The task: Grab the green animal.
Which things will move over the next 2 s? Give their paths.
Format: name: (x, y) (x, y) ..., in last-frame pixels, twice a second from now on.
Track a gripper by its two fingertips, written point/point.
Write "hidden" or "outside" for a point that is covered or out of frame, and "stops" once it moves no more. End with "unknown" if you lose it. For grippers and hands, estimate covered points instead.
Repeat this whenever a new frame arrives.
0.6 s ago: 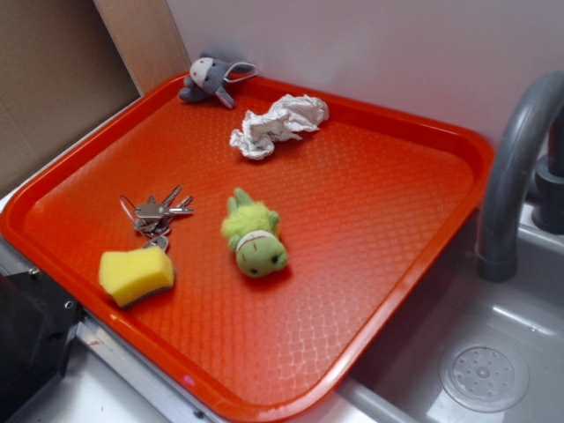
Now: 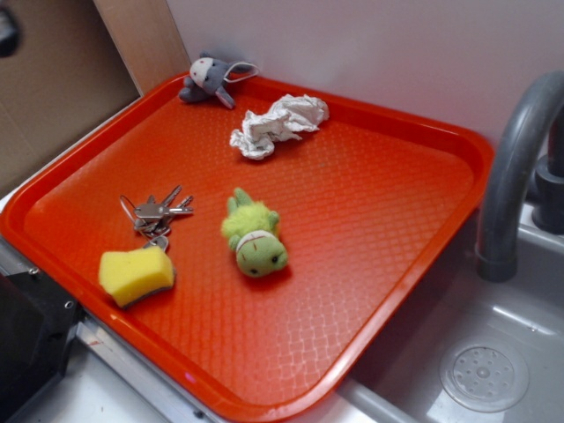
green plush animal: (254, 236) (257, 238) (261, 239) (244, 222) (212, 193)
black robot gripper: outside outside (234, 241)/(293, 239) (222, 219)/(273, 220) (202, 183)/(239, 189)

